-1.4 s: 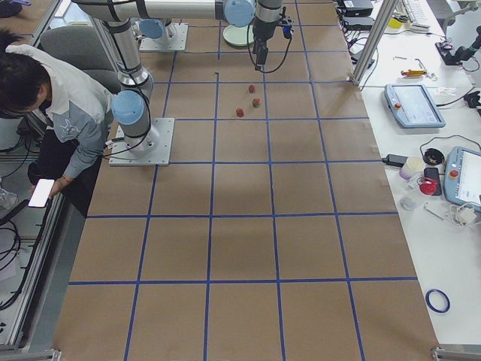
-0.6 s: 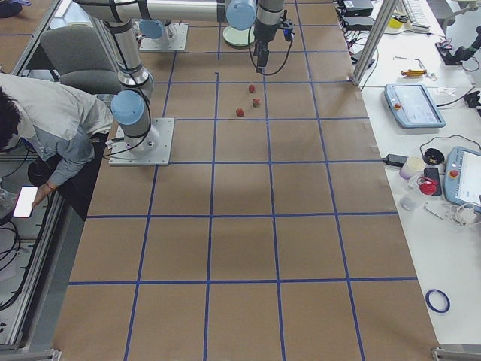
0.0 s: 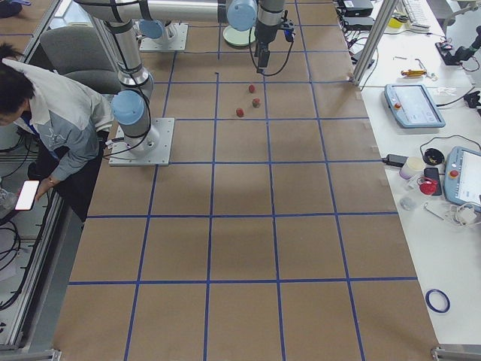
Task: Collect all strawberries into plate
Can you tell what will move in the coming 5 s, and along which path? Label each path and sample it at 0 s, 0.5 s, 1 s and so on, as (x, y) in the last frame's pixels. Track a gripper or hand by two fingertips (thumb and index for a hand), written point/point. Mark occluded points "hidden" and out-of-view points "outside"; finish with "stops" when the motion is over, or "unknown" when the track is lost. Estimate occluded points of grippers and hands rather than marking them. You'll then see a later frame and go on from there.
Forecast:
smartphone: (27, 196) (34, 175) (41, 155) (48, 135) (32, 155) (19, 172) (18, 170) stops
human hand (in image) on the right: (40, 187)/(35, 199) (46, 168)/(41, 179) (52, 150)/(47, 160) (57, 131)/(52, 140) (37, 153)/(38, 160) (20, 171)/(27, 177) (20, 168)/(26, 176) stops
human hand (in image) on the left: outside outside outside (50, 141)/(54, 150) (54, 150)/(54, 158) (57, 157)/(54, 165) (55, 157)/(53, 165) (53, 156)/(51, 165) stops
robot's left gripper: outside outside/(253, 0) outside/(251, 3) outside/(250, 7) outside/(250, 7) outside/(249, 7) outside/(249, 8) outside/(248, 8) outside/(248, 8) outside/(249, 7) outside
robot's right gripper: (257, 57)/(259, 72) (258, 60)/(261, 75) (262, 66)/(264, 81) (262, 75)/(264, 90) (255, 88)/(258, 102) (253, 92)/(256, 107) (253, 95)/(256, 109) (253, 97)/(255, 110) (254, 101)/(255, 107) (261, 94)/(262, 99) (266, 70)/(267, 76)

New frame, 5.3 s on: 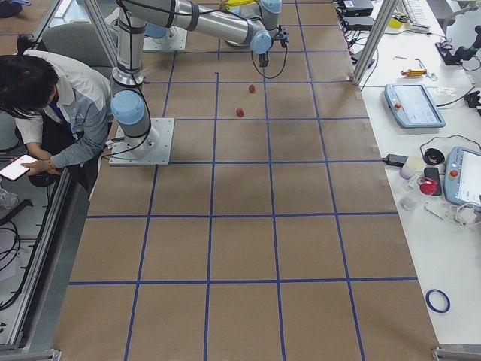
smartphone: (18, 168) (18, 174) (19, 178) (19, 181) (20, 183) (22, 183) stops
human hand (in image) on the right: (21, 165)/(26, 174) (22, 173)/(26, 180) (24, 180)/(27, 185) (25, 182)/(26, 187) (27, 183)/(27, 189) (29, 184)/(30, 190) stops
human hand (in image) on the left: (50, 156)/(49, 165) (40, 160)/(26, 171) (32, 165)/(12, 176) (28, 169)/(15, 178) (26, 171)/(17, 179) (27, 171)/(19, 179) (27, 171)/(20, 178) (28, 171)/(20, 178) (28, 172)/(20, 178) (30, 172)/(20, 178) (33, 172)/(21, 178)
robot's right gripper: (261, 62)/(262, 67) (255, 62)/(256, 68) (252, 66)/(253, 71) (250, 65)/(251, 71) (247, 61)/(248, 72) (249, 55)/(252, 68) (249, 67)/(253, 78) (250, 76)/(255, 87) (249, 82)/(253, 92) (248, 86)/(251, 92) (251, 84)/(253, 88)

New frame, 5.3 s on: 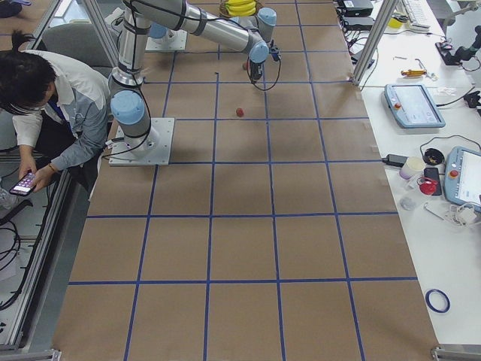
robot's right gripper: (252, 78)/(253, 83) (244, 69)/(245, 74) (243, 70)/(245, 75) (246, 60)/(248, 73) (248, 69)/(251, 81) (250, 85)/(252, 98) (244, 97)/(243, 112) (238, 103)/(235, 117) (240, 105)/(238, 118) stops

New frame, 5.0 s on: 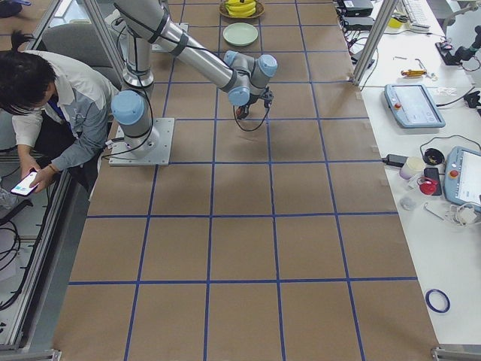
red strawberry: (240, 112) (246, 104) (253, 97) hidden hidden hidden hidden (257, 74) stops
human hand (in image) on the left: (38, 169)/(23, 178) (38, 169)/(23, 178) (38, 169)/(23, 178) (36, 171)/(22, 178) (33, 172)/(22, 177) stops
robot's left gripper: outside/(243, 3) outside/(243, 3) outside/(243, 3) outside/(243, 3) outside/(242, 5) outside/(242, 5) outside/(242, 5) outside/(242, 5) outside/(242, 5) outside/(241, 7) (244, 2)/(246, 13)
robot's right gripper: (240, 108)/(239, 118) (240, 111)/(240, 116) (252, 95)/(253, 100) (257, 74)/(257, 78) (261, 68)/(262, 73) (260, 68)/(260, 72) (258, 68)/(258, 73) (256, 65)/(257, 76) (257, 58)/(259, 71) (260, 64)/(263, 78) (263, 72)/(265, 86)

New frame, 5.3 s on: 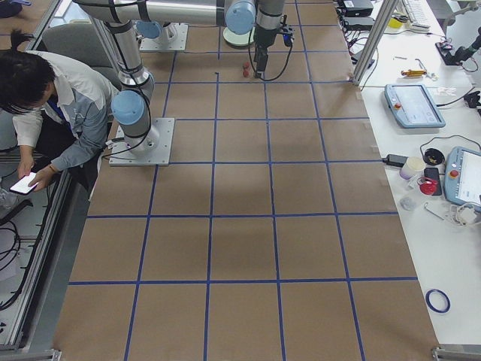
smartphone: (25, 183) (21, 183) (16, 181) (9, 178) (11, 178) (12, 178) (11, 178) (24, 187) (38, 197) (56, 198) (62, 195)
human hand (in image) on the right: (29, 186)/(34, 191) (25, 181)/(29, 190) (22, 176)/(24, 188) (21, 171)/(17, 183) (22, 172)/(19, 183) (22, 173)/(20, 183) (22, 174)/(20, 183) (34, 183)/(34, 190) (48, 193)/(50, 198) (61, 193)/(65, 197) (67, 190)/(71, 194)
human hand (in image) on the left: (29, 172)/(20, 178) (25, 168)/(15, 178) (22, 165)/(9, 177) (19, 163)/(2, 173) (18, 165)/(4, 172) (17, 166)/(5, 172) (16, 166)/(5, 172) (28, 163)/(21, 170) (43, 160)/(39, 169) (50, 102)/(57, 111) outside
robot's left gripper: (246, 8)/(250, 19) (248, 23)/(256, 33) (248, 37)/(258, 46) (248, 49)/(259, 57) (245, 56)/(254, 64) (242, 58)/(251, 67) (241, 61)/(248, 68) (243, 63)/(246, 67) (246, 57)/(249, 61) (249, 38)/(250, 42) (247, 24)/(247, 28)
robot's right gripper: (257, 63)/(258, 77) (253, 60)/(254, 75) (251, 63)/(252, 77) (251, 64)/(251, 78) (248, 70)/(248, 84) (247, 71)/(248, 85) stops

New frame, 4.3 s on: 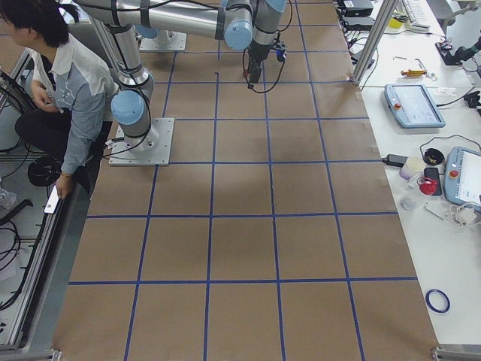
smartphone: (53, 199) (60, 196) (63, 194) (60, 192) (65, 192) (70, 191) (71, 191) (68, 192) (64, 192) (59, 190) (55, 187)
human hand (in image) on the right: (59, 195)/(62, 199) (65, 191)/(69, 195) (68, 188)/(72, 192) (66, 185)/(70, 189) (69, 184)/(73, 188) (73, 183)/(77, 186) (73, 182)/(78, 185) (71, 183)/(75, 186) (68, 184)/(72, 187) (66, 184)/(69, 187) (64, 183)/(67, 187)
robot's left gripper: (249, 45)/(251, 49) (248, 28)/(249, 32) (245, 24)/(244, 27) (244, 21)/(243, 31) (248, 20)/(247, 30) (256, 23)/(252, 33) (261, 31)/(259, 40) (264, 47)/(262, 55) (262, 60)/(262, 67) (258, 67)/(258, 74) (257, 71)/(257, 74)

